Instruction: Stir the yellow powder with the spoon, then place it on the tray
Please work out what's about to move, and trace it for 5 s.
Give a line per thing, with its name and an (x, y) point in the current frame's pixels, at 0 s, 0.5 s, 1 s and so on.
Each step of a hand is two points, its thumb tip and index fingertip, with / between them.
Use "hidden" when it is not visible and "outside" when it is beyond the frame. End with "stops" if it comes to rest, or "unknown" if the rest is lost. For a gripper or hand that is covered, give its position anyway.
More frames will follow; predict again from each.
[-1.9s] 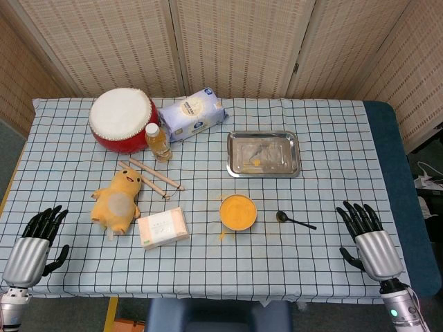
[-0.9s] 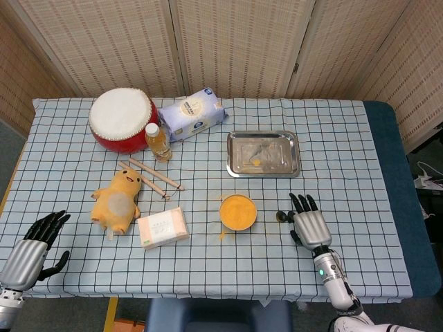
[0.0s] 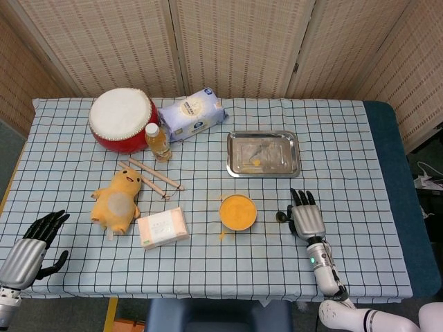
black spoon: (295, 221) (295, 221) (296, 222) (289, 210) (249, 207) (244, 207) stops
right robot hand: (291, 223)/(289, 217) (291, 223)/(289, 217) (291, 223)/(291, 219) (286, 212)/(284, 207) (246, 209)/(243, 203) (247, 208)/(244, 199) (264, 202)/(260, 193) (262, 201)/(260, 195) stops

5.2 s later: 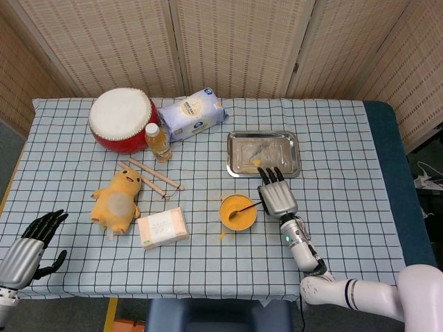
robot's right hand: (261, 183) (260, 175) (255, 173) (258, 182) (256, 171) (261, 179) (265, 184) (261, 178) (263, 180) (263, 184) (257, 174)

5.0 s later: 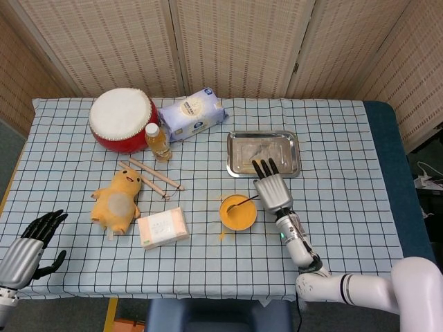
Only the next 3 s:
black spoon: (243, 203) (242, 201) (248, 209) (253, 191) (259, 167) (254, 166) (254, 166)
right robot hand: (262, 196)/(259, 192) (260, 196)/(256, 192) (265, 202)/(261, 198) (273, 185)/(271, 180) (278, 166)/(276, 161) (276, 171)/(273, 160) (293, 198)/(288, 161)

